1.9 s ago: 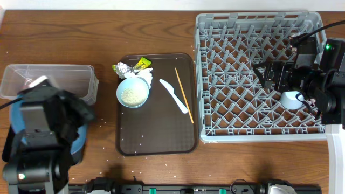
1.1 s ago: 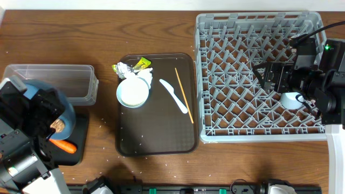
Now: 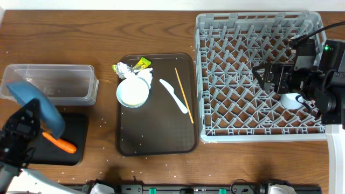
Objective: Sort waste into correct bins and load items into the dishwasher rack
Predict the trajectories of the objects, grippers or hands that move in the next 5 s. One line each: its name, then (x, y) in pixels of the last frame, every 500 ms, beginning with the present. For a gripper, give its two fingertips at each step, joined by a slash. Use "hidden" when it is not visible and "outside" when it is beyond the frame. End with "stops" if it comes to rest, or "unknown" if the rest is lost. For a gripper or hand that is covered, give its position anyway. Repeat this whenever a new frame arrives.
dark blue plate: (36, 109) (37, 116) (40, 115) (44, 113) (49, 110) (46, 117) (45, 112) (73, 87) (120, 64) (180, 43) (224, 23)
brown mushroom: hidden hidden hidden hidden hidden hidden (39, 137) hidden hidden (31, 139) (31, 139)
left gripper: (36, 99)/(39, 101) (32, 107)/(36, 108) (37, 105)/(41, 107) (41, 103)/(45, 105) (46, 100)/(50, 102) (39, 103)/(43, 106) (41, 101)/(45, 103) (71, 83)/(74, 86) (119, 62)/(121, 65) (180, 39)/(182, 42) (226, 15)/(229, 18)
right gripper: (253, 69)/(264, 90) (253, 68)/(264, 89) (253, 68)/(264, 89) (253, 68)/(264, 89) (253, 68)/(264, 89) (253, 68)/(264, 89) (253, 67)/(264, 88) (253, 65)/(264, 86) (269, 64)/(278, 83) (296, 63)/(302, 79) (299, 66)/(303, 80)

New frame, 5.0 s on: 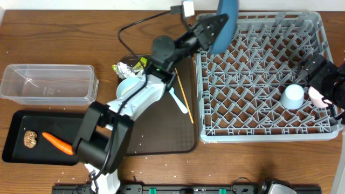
dark blue plate: (224, 23) (236, 32) (238, 34) (241, 37) (242, 38) (245, 37) (242, 39) (231, 55) (224, 60) (219, 64) (216, 66)
left gripper: (226, 15)/(229, 18) (238, 21)/(240, 24) (240, 23)/(243, 26) (244, 25)/(246, 28) (246, 27)/(248, 30) (246, 25)/(249, 28) (243, 26)/(245, 29) (237, 30)/(239, 34) (213, 31)/(220, 36) (191, 35)/(200, 42) (178, 56)/(182, 69)
right gripper: (299, 66)/(303, 80) (298, 72)/(302, 84) (296, 73)/(301, 85) (296, 73)/(301, 85) (296, 74)/(300, 86) (296, 74)/(300, 86) (296, 74)/(300, 86) (296, 74)/(300, 86) (296, 74)/(300, 86) (296, 72)/(301, 84) (296, 70)/(300, 83)

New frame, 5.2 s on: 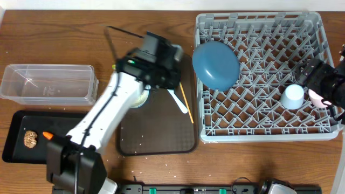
left gripper: (176, 69)/(175, 85) (194, 86)/(188, 101) (165, 77)/(162, 92) (157, 74)/(155, 89) (156, 74)/(154, 89) (138, 61)/(138, 76) (133, 65)/(133, 78) (130, 72)/(130, 77) (109, 71)/(110, 75) (87, 69)/(89, 73) (100, 55)/(103, 70)
right gripper: (295, 69)/(300, 83) (294, 69)/(299, 83) (293, 69)/(298, 84) (286, 67)/(291, 84) (278, 66)/(282, 84) (275, 65)/(280, 83) (273, 66)/(277, 81) stops

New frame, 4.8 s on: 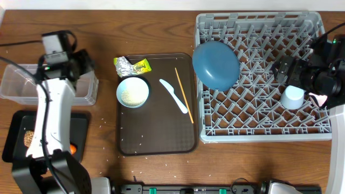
yellow and silver foil wrapper: (132, 66) (132, 66) (133, 67) (133, 61) (70, 71) (76, 82) (78, 85) stops
left gripper: (86, 56)/(91, 70) (121, 54)/(122, 69) (126, 63)/(126, 69) (123, 61)/(123, 66) (67, 70)/(70, 75) (65, 64)/(73, 77) (99, 70)/(104, 85) (143, 79)/(142, 94) (152, 83)/(148, 94) (152, 86)/(144, 92) (147, 86)/(140, 91)

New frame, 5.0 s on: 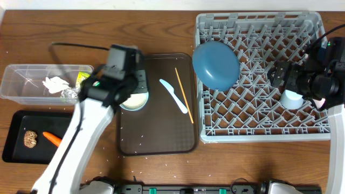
light blue bowl: (133, 95) (133, 95) (133, 95) (133, 95) (125, 90) hidden hidden (56, 119) (53, 125) stops
white rice: (133, 99) (133, 99) hidden hidden hidden hidden hidden (64, 131) (66, 138) stops
left gripper: (147, 86)/(140, 91) (158, 89)/(150, 95) (156, 93)/(147, 94) (152, 95)/(147, 94) (144, 92)/(140, 91) (121, 92)/(117, 92) (84, 97)/(84, 100) (58, 106)/(61, 109) (52, 115)/(55, 118) stops

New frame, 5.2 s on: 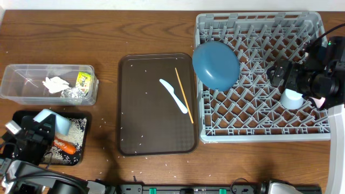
light blue bowl: (52, 122) (51, 122) (55, 117) (85, 104) (130, 87) (175, 70) (210, 84) (234, 97) (232, 100) (229, 101) (229, 101)
left gripper: (52, 114)/(56, 116) (50, 113)/(53, 115) (55, 108)/(58, 111) (87, 99)/(90, 102) (134, 87)/(136, 90) (181, 75)/(182, 78) (216, 90)/(217, 93) (240, 105)/(241, 108) (239, 107)/(239, 110) (236, 107)/(237, 110) (236, 106)/(237, 109)

